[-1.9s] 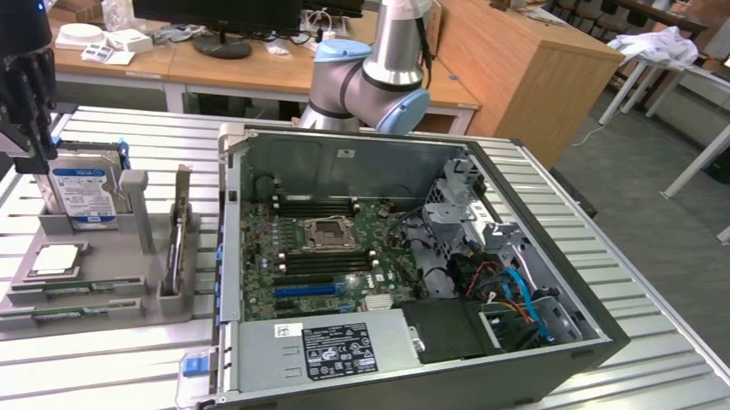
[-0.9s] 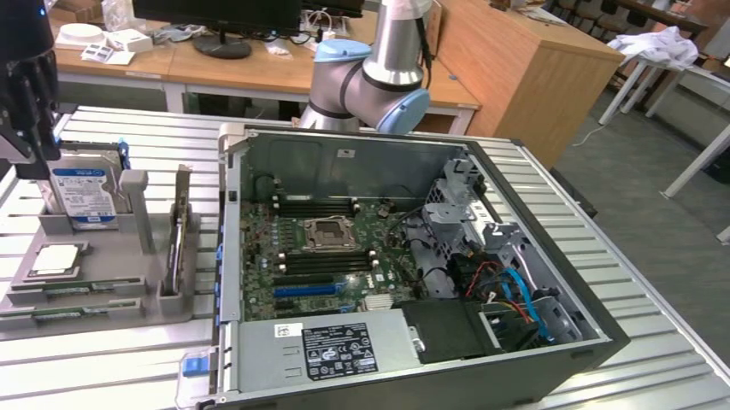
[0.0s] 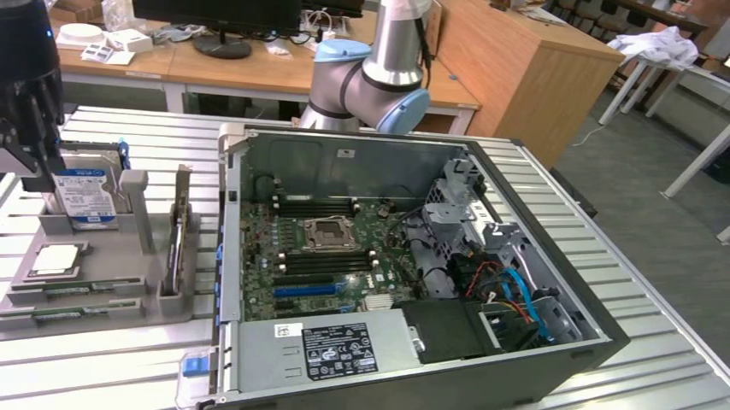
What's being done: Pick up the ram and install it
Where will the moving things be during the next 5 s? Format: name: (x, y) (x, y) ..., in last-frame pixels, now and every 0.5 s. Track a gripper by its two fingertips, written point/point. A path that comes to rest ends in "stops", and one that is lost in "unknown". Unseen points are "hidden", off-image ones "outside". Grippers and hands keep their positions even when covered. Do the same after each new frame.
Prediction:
gripper: (54, 171)/(45, 188) (56, 178)/(47, 195) (59, 184)/(50, 201) (61, 190)/(52, 207) (62, 194)/(54, 212) (64, 197)/(56, 215) (65, 201)/(57, 219) (66, 205)/(58, 222) (67, 208)/(60, 225) (68, 210)/(61, 228) (69, 213)/(62, 231)

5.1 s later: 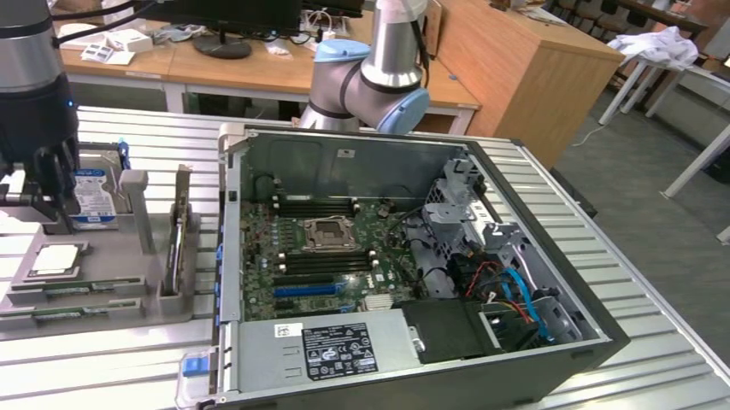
gripper: (70, 213)/(62, 231) (70, 214)/(62, 231) (69, 216)/(61, 234) (66, 221)/(59, 239) (64, 226)/(56, 245) (61, 232)/(53, 251) (60, 234)/(52, 253) (60, 234)/(52, 254) (61, 236)/(53, 255) stops

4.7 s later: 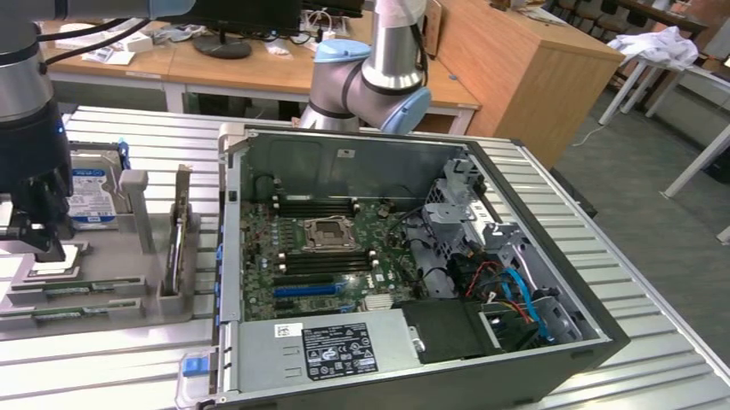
gripper: (63, 239)/(55, 258) (64, 240)/(56, 259) (64, 242)/(56, 261) (66, 243)/(58, 263) (67, 246)/(60, 265) (69, 248)/(61, 267) (70, 250)/(63, 269) (72, 252)/(64, 271) (73, 254)/(65, 273) (74, 258)/(67, 277) (75, 260)/(68, 279)

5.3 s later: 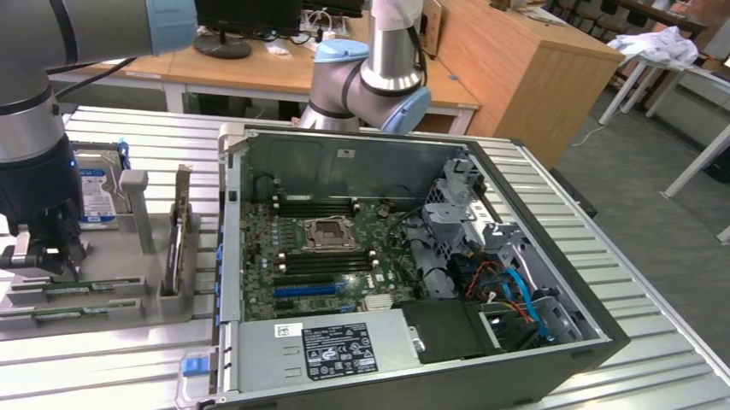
gripper: (75, 260)/(68, 279) (75, 261)/(68, 280) (73, 264)/(66, 284) (73, 265)/(66, 285) (74, 267)/(66, 286) (74, 269)/(67, 289) (75, 271)/(67, 291) (75, 274)/(68, 293) (76, 276)/(69, 295) stops

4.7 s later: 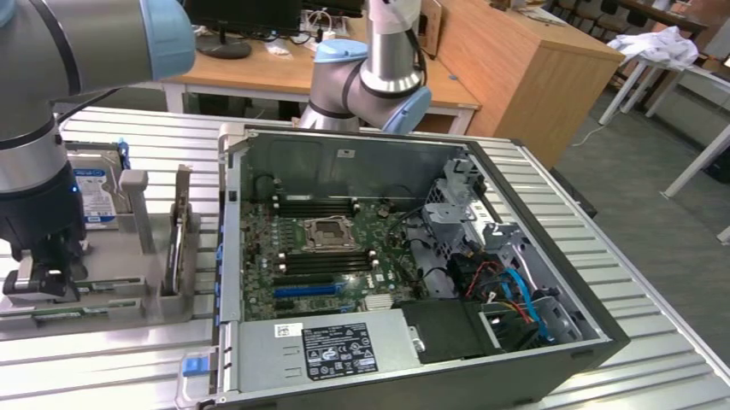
gripper: (77, 278)/(70, 298) (77, 281)/(70, 301) (79, 284)/(72, 304) (79, 287)/(73, 306) (80, 289)/(74, 309) (80, 290)/(74, 309) (80, 292)/(73, 312) stops

